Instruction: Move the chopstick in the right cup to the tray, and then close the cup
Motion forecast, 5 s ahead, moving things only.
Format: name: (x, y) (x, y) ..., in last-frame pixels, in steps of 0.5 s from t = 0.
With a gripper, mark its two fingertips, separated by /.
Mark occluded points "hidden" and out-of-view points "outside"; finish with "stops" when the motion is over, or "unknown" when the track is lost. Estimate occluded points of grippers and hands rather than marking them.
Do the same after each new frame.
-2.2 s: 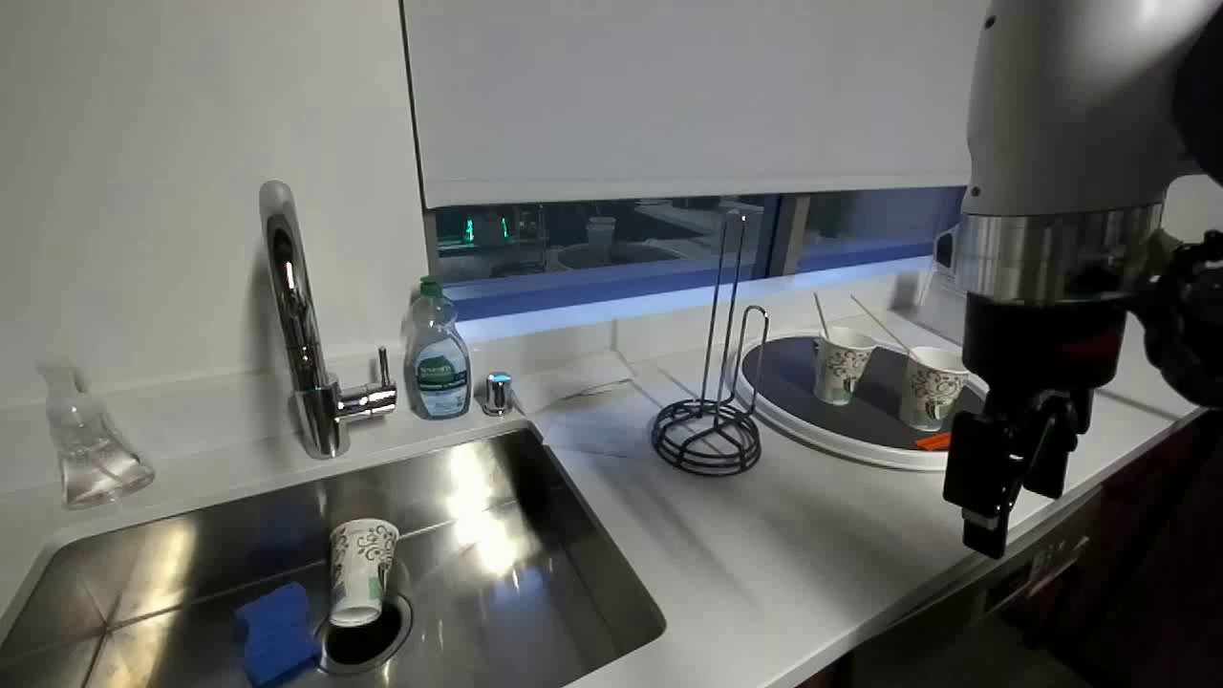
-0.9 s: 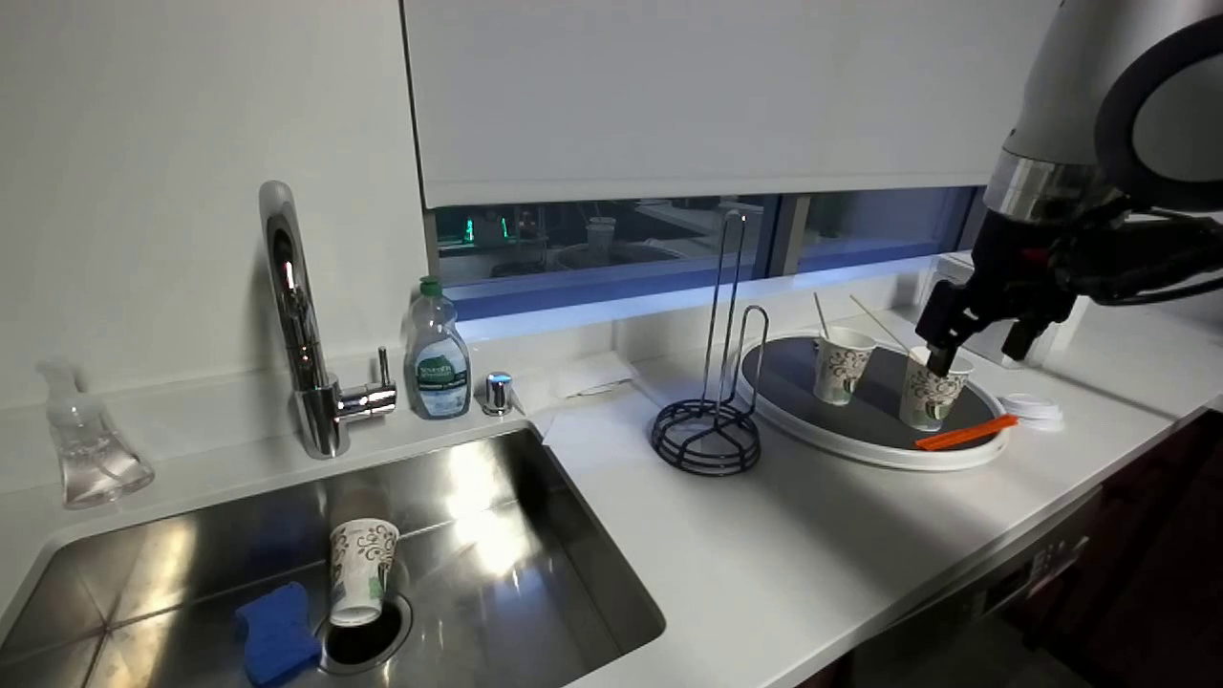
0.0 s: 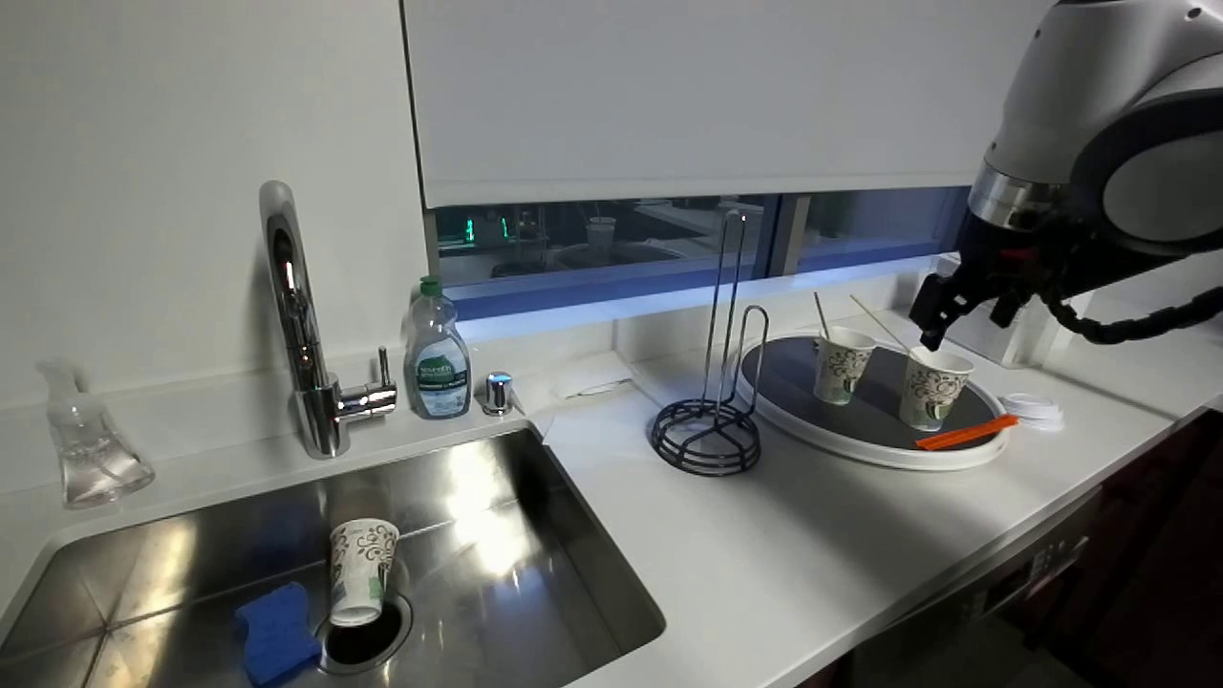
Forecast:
wooden chopstick: (902, 344) (902, 344) (902, 344) (902, 344) (902, 344) (902, 344) (906, 340) (912, 334) (917, 329) (919, 319) (919, 306)
gripper: (994, 324)/(930, 346) (979, 304)/(921, 322) (933, 301)/(891, 322) (898, 312)/(863, 333) (899, 306)/(865, 329) (884, 313)/(860, 332) (874, 320)/(868, 325) (886, 307)/(884, 309) (890, 300)/(888, 302) (892, 285)/(890, 287) (889, 273)/(887, 274)

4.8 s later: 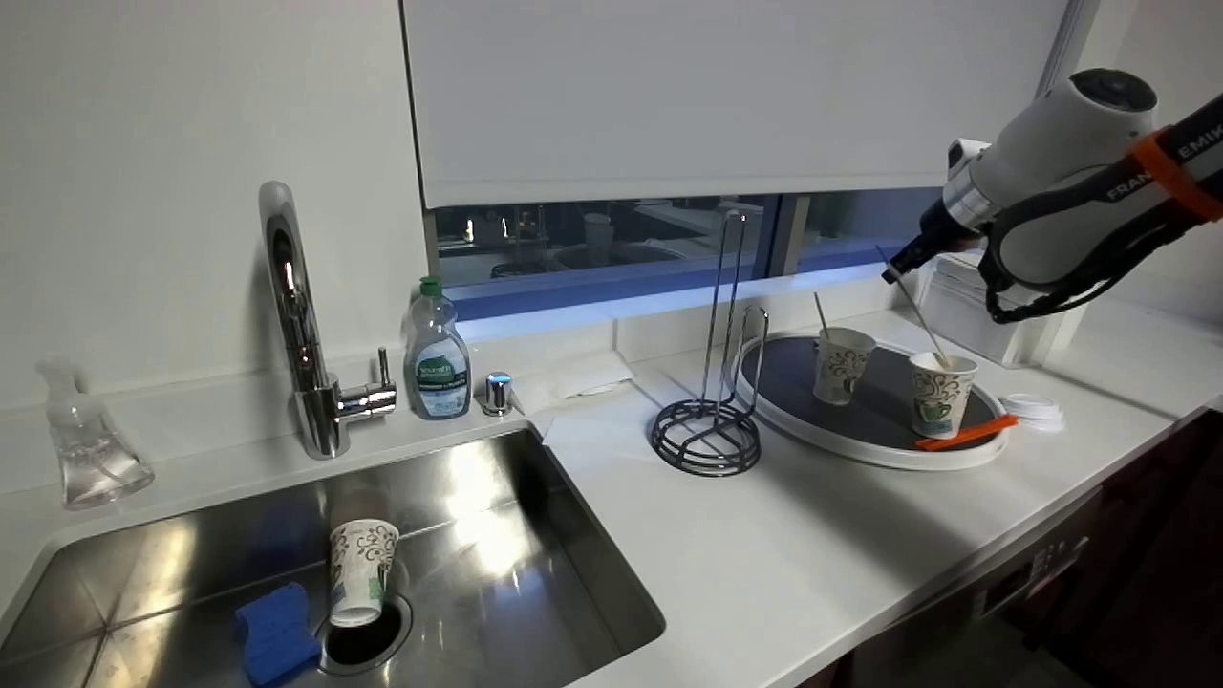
wooden chopstick: (917, 312) (921, 299) (946, 260) (965, 266) (933, 308) (895, 337) (898, 375) stops
gripper: (890, 276)/(887, 278) (894, 264)/(892, 266) (922, 227)/(920, 229) (940, 238)/(938, 239) (907, 284)/(905, 286) (894, 296)/(889, 299) (900, 279)/(878, 295) (943, 279)/(905, 295) (1017, 316)/(967, 324) (1031, 324)/(978, 330) (1057, 347)/(1000, 350)

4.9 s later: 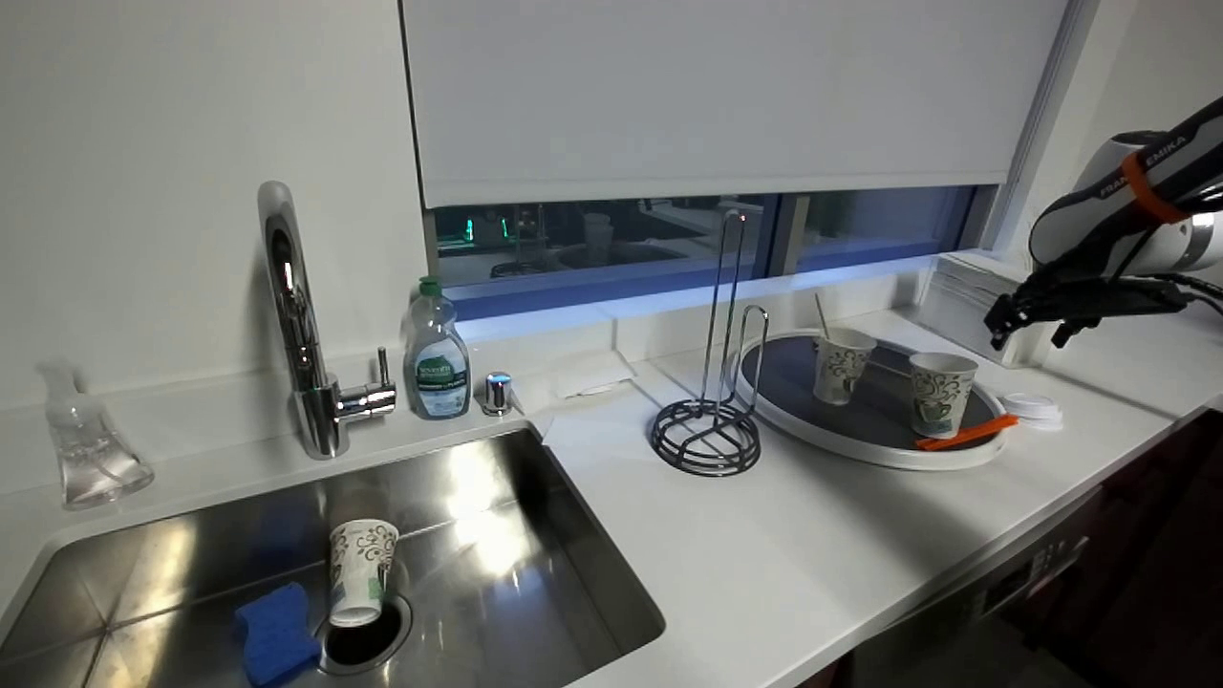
gripper: (1053, 344)/(997, 347) (1065, 370)/(1010, 367) (1078, 388)/(1022, 381) (1089, 400)/(1028, 388) (1094, 410)/(1031, 394) (1089, 418)/(1028, 398) (1076, 418)/(1025, 400) (1068, 414)/(1026, 398) (1058, 411)/(1031, 401) (1053, 408)/(1035, 401) (1046, 401)/(1041, 399)

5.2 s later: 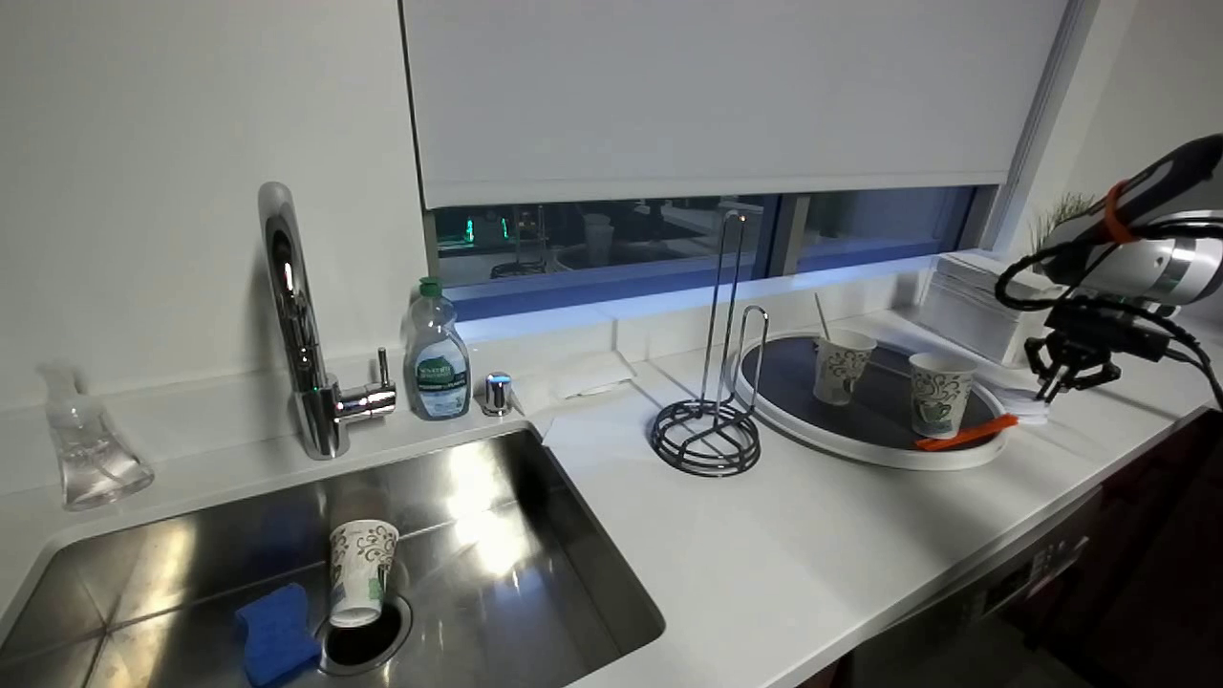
white plastic cup lid: (1020, 401) (1031, 389) (1030, 369) (1009, 345) (989, 331) (984, 321) (971, 320) (956, 332) (950, 346) (948, 354) (945, 355)
gripper: (1046, 400)/(1041, 398) (1061, 384)/(1056, 382) (1060, 363)/(1055, 361) (1035, 340)/(1030, 338) (1015, 323)/(1010, 322) (1010, 312)/(1006, 310) (992, 311)/(989, 310) (972, 324)/(970, 322) (966, 338)/(964, 337) stops

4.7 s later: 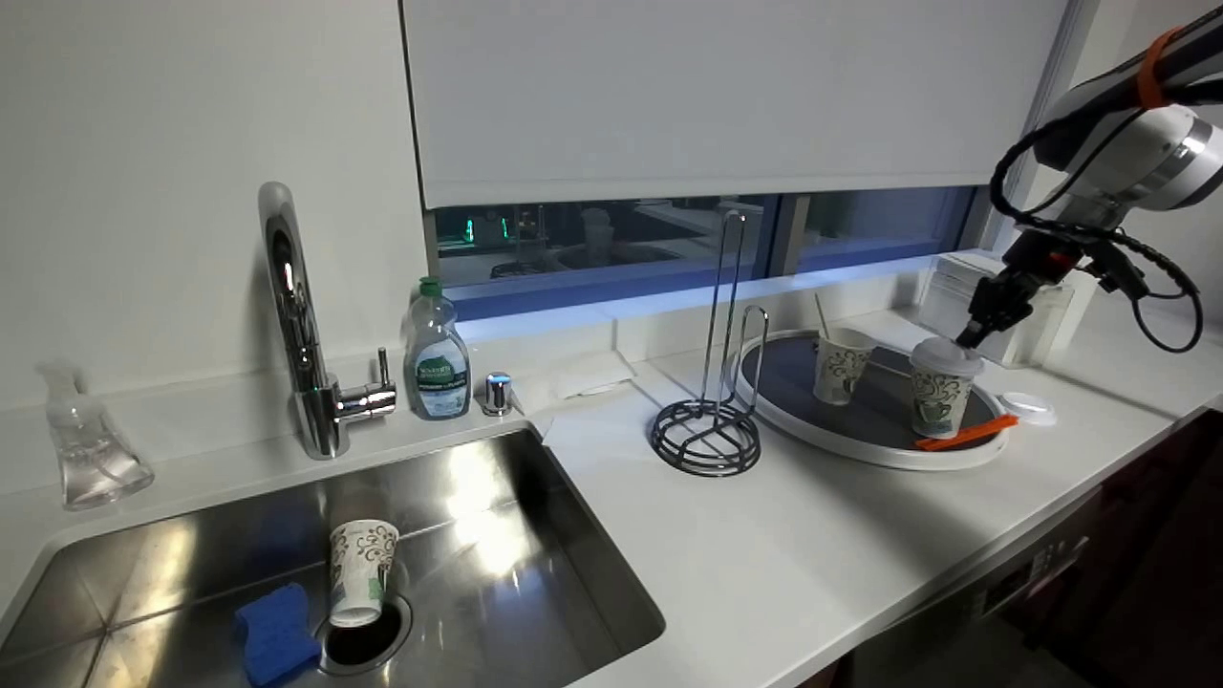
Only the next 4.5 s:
gripper: (965, 347)/(963, 346) (962, 346)/(960, 345) (963, 353)/(960, 351) (971, 355)/(955, 348) (977, 349)/(952, 338) (982, 337)/(957, 328) (989, 324)/(965, 316) (989, 315)/(964, 311) (990, 306)/(963, 308) (994, 305)/(966, 309)

